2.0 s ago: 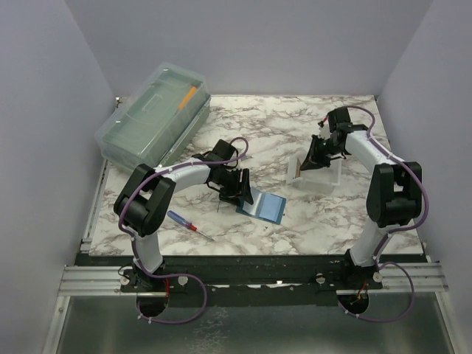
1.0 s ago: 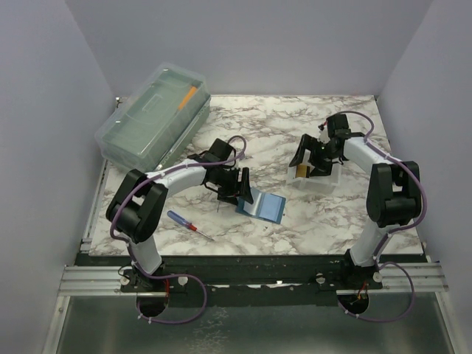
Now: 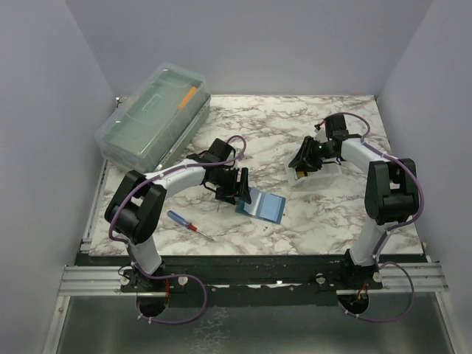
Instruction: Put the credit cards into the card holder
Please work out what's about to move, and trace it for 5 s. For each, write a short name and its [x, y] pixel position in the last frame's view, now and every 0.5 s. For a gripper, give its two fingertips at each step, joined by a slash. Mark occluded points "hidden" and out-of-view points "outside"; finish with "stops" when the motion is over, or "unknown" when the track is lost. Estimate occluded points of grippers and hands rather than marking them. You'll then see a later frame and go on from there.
black credit card: [306, 171] [303, 172] [301, 171] [300, 172] [299, 172] [298, 172] [296, 170] [296, 160] [301, 144] [277, 146] [266, 142]
robot's left gripper: [236, 203]/[251, 202] [236, 202]/[251, 201] [237, 202]/[251, 201] [237, 202]/[251, 201] [246, 170]/[260, 169] [266, 173]/[272, 170] [277, 173]/[283, 171] [285, 168]/[289, 165] [273, 167]/[284, 159] [242, 153]/[250, 143] [246, 149]/[250, 139]
robot's right gripper: [289, 166]/[295, 169] [287, 163]/[299, 171] [281, 171]/[293, 175] [284, 172]/[289, 173] [284, 171]/[288, 172] [284, 170]/[286, 171] [285, 169]/[286, 169] [296, 164]/[296, 164] [310, 140]/[310, 140] [276, 150]/[276, 150] [271, 142]/[271, 142]

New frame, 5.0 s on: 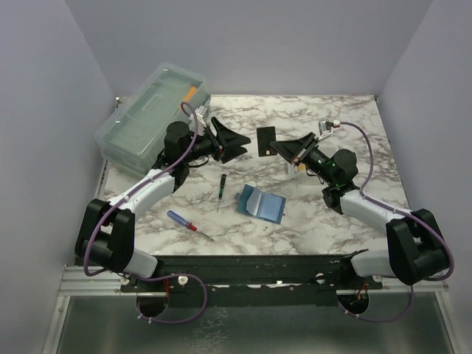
black credit card: [266, 142] [265, 140] [265, 143] [259, 163] [256, 204] [255, 203] [254, 204] [254, 205] [255, 205] [257, 207] [259, 203]
robot's left gripper: [246, 149]/[249, 139] [255, 148]/[257, 143] [260, 143]/[261, 141] [255, 163]/[255, 163] [255, 204]/[255, 204] [255, 201]/[255, 201] [251, 202]/[251, 202] [254, 202]/[254, 202] [254, 203]/[254, 203] [256, 206]/[256, 206] [258, 201]/[258, 201]
robot's right gripper: [271, 143]/[271, 143] [269, 141]/[269, 141] [270, 142]/[270, 142] [265, 161]/[270, 165] [270, 206]/[270, 206] [275, 209]/[275, 209] stops

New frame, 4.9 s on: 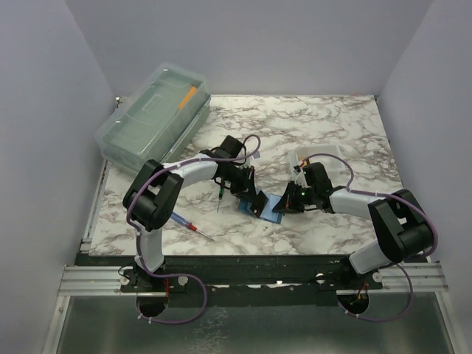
robot's left gripper: [258, 202]/[258, 202] [259, 201]/[259, 201] [259, 203]/[259, 203] [259, 203]/[259, 203] [260, 202]/[260, 202] [258, 204]/[262, 202] [261, 205]/[272, 204] [261, 205]/[274, 206] [256, 204]/[276, 205] [259, 200]/[265, 200] [256, 203]/[256, 203]
robot's right gripper: [275, 209]/[275, 209] [275, 209]/[275, 209] [275, 209]/[275, 209] [281, 211]/[284, 212] [277, 211]/[280, 212] [277, 211]/[278, 212] [277, 211]/[278, 211] [277, 211]/[278, 211] [279, 211]/[280, 211] [277, 209]/[278, 209] [272, 204]/[275, 206]

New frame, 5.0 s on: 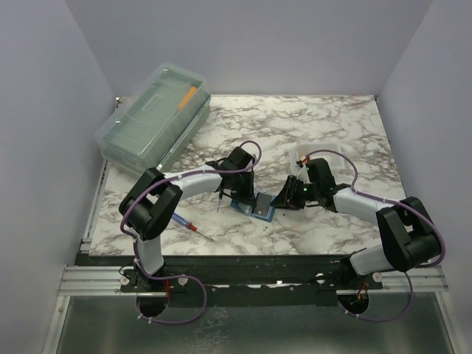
black credit card: [263, 205] [261, 204] [261, 204] [259, 205] [248, 202] [245, 198] stops
robot's left gripper: [255, 204]/[255, 204] [253, 204]/[253, 204] [253, 204]/[253, 204] [253, 203]/[254, 203] [224, 176]/[236, 174] [229, 181]/[244, 179] [237, 180]/[252, 176] [231, 152]/[248, 148] [229, 150]/[247, 146] stops
robot's right gripper: [271, 204]/[275, 205] [267, 201]/[271, 203] [265, 201]/[270, 204] [260, 200]/[264, 203] [237, 188]/[243, 192] [276, 162]/[292, 167] [292, 153]/[312, 159] [287, 153]/[305, 159] [283, 159]/[298, 165] [284, 160]/[293, 164] [287, 161]/[289, 163]

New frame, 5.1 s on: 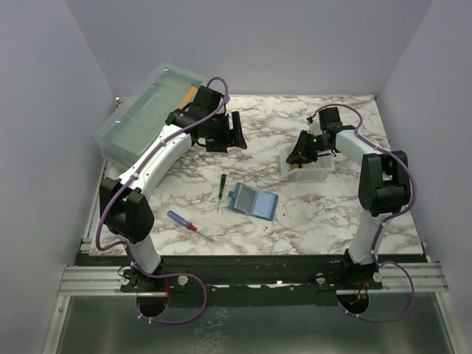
blue card holder: [254, 202] [254, 202] [254, 202] [254, 202] [254, 202] [252, 202] [253, 202] [255, 202] [259, 202] [263, 201] [267, 201]
white plastic tray: [308, 162] [298, 163] stops
black credit card: [245, 198] [245, 198] [245, 198] [245, 198] [245, 198] [243, 198] [243, 199] [247, 199] [250, 200] [254, 201] [257, 201]
black credit card: [299, 163] [290, 161] [283, 166] [273, 174] [264, 183] [255, 203] [258, 203] [265, 203] [267, 207] [270, 211] [278, 195]
gold credit card: [294, 164] hidden hidden hidden hidden [282, 164] stops
robot's left gripper: [227, 150]/[245, 146] [227, 150]/[245, 146] [228, 153]/[246, 149] [231, 155]/[248, 150] [228, 178]/[245, 173] [222, 194]/[238, 190] [226, 196]/[237, 193] [230, 198]/[235, 197] [236, 202]/[239, 202] [236, 196]/[245, 195] [235, 196]/[246, 195]
robot's right gripper: [287, 162]/[289, 163] [289, 163]/[289, 163] [288, 159]/[288, 159] [290, 149]/[290, 149] [273, 170]/[273, 170] [260, 203]/[260, 203] [262, 202]/[262, 202] [269, 203]/[269, 203] [272, 216]/[272, 216] [275, 210]/[275, 210] [283, 194]/[283, 194]

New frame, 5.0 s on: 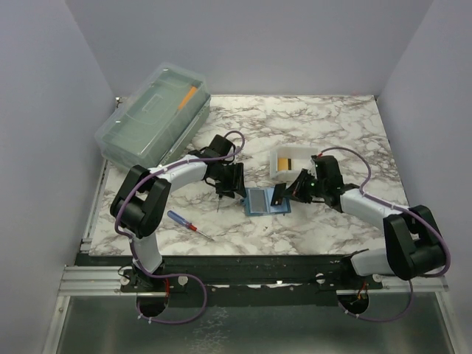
white plastic tray: [296, 164] [296, 156] [296, 150] stops
black credit card: [278, 195] [283, 184] [289, 174] [277, 195] [275, 201] [272, 203] [271, 201] stops
gold credit card: [282, 164] [284, 156] [285, 148] stops
robot's right gripper: [283, 194]/[283, 194] [289, 182]/[289, 182] [292, 172]/[292, 172] [282, 193]/[282, 193] [279, 198]/[279, 198] [277, 201]/[277, 201] [274, 199]/[274, 199] [272, 199]/[272, 199] [272, 198]/[272, 198] [267, 200]/[268, 200] [269, 200]/[273, 201]

